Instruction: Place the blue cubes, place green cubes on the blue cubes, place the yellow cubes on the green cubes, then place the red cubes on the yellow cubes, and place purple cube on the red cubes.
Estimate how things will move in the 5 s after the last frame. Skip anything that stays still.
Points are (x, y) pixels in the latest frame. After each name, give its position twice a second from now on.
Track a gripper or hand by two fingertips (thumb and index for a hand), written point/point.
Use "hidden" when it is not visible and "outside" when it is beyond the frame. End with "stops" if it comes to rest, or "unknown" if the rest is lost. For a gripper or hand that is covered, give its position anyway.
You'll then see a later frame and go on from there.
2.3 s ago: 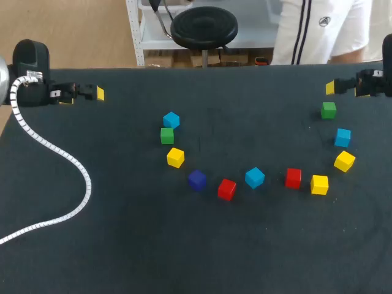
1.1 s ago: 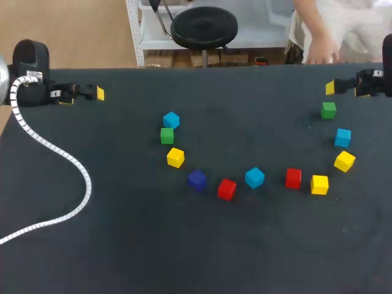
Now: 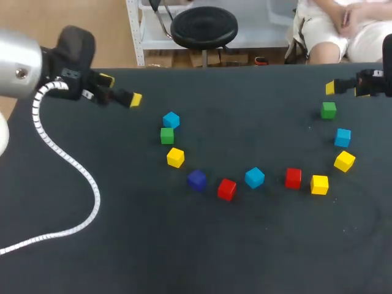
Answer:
human hand: (348, 21)/(350, 35) (339, 17)/(344, 30) (335, 15)/(341, 27) (337, 16)/(343, 28) (338, 16)/(345, 29) (337, 16)/(344, 28) (337, 15)/(344, 28) (338, 16)/(345, 28) (339, 17)/(346, 29) (342, 17)/(348, 28) (344, 17)/(352, 26)
robot's left gripper: (111, 84)/(136, 100) (130, 83)/(142, 111) (142, 79)/(142, 109) (185, 99)/(172, 135) (186, 109)/(176, 137) (177, 91)/(170, 120) (173, 85)/(167, 113) (184, 91)/(178, 119) (186, 108)/(186, 137) (187, 105)/(185, 131) (189, 101)/(185, 126)

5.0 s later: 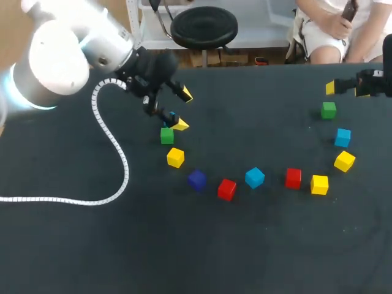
human hand: (344, 17)/(352, 26) (277, 6)/(274, 5) (205, 20)/(196, 12) (206, 16)/(195, 12) (207, 13)/(195, 12) (207, 13)/(195, 12) (207, 13)/(195, 12) (207, 13)/(195, 12) (238, 12)/(240, 18) outside outside
robot's right gripper: (329, 92)/(356, 94) (329, 91)/(356, 93) (290, 95)/(315, 80) (293, 128)/(305, 100) (295, 124)/(300, 97) (287, 174)/(272, 143) (299, 203)/(270, 173) (283, 201)/(256, 173) (274, 214)/(246, 186) (273, 192)/(249, 167) (271, 189)/(249, 163)

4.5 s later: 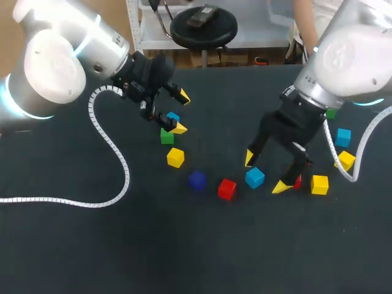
yellow cube: (345, 161) (345, 161) (345, 161) (345, 161) (345, 161) (346, 161) (350, 162) stops
robot's right gripper: (273, 192)/(249, 167) (271, 189)/(249, 163) (267, 192)/(246, 167) (266, 194)/(245, 169) (260, 187)/(250, 175) (258, 189)/(248, 175) (271, 193)/(258, 168) (267, 192)/(255, 165) (263, 193)/(250, 165) (255, 188)/(250, 178) (250, 183)/(246, 174)

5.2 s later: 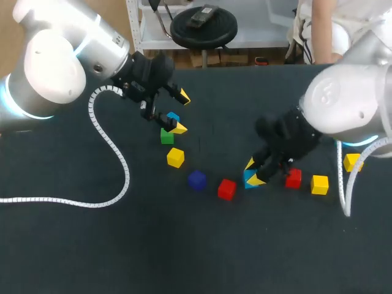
light blue cube: (252, 179) (262, 171) (259, 170) (259, 170) (259, 170) (259, 170) (257, 169) (251, 168) stops
yellow cube: (353, 162) (353, 162) (353, 162) (352, 161) (351, 159) (350, 157) (348, 155) stops
robot's right gripper: (250, 182)/(248, 173) (261, 175)/(259, 165) (259, 178)/(256, 162) (269, 184)/(262, 155) (264, 183)/(255, 156) (264, 182)/(255, 157) (256, 175)/(252, 165) (251, 177)/(247, 168) (247, 175)/(243, 162) (255, 180)/(247, 153) (252, 179)/(245, 156)

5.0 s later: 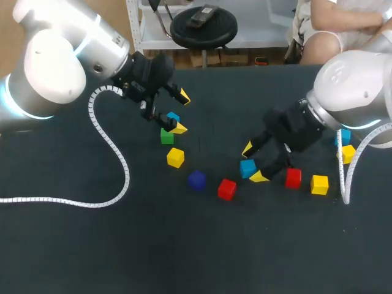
light blue cube: (248, 169) (248, 170) (240, 169) (245, 153) (249, 152) (248, 152) (245, 153) (242, 150) (239, 145) (236, 140) (234, 137)
robot's left gripper: (187, 103)/(184, 130) (187, 103)/(184, 130) (187, 103)/(184, 130) (187, 103)/(184, 130) (176, 100)/(173, 126) (173, 99)/(170, 123) stops
robot's right gripper: (252, 179)/(245, 156) (250, 174)/(247, 164) (243, 174)/(239, 164) (246, 157)/(245, 148) (250, 157)/(248, 147) (250, 157)/(248, 147) (246, 159)/(243, 148) (246, 159)/(243, 148) (239, 145)/(238, 135) (236, 145)/(235, 135) (230, 150)/(229, 140)

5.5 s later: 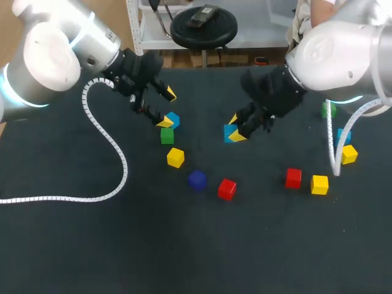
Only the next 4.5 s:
light blue cube: (232, 134) (227, 143) (227, 148) (227, 150) (222, 150) (223, 149) (221, 148) (221, 147) (220, 145) (218, 143)
robot's right gripper: (232, 138)/(231, 129) (228, 148)/(227, 139) (228, 152)/(227, 144) (227, 155)/(227, 146) (223, 155)/(222, 147) (224, 154)/(223, 146) (221, 152)/(221, 144) (221, 151)/(220, 143) (221, 150)/(220, 142) (219, 147)/(218, 139)

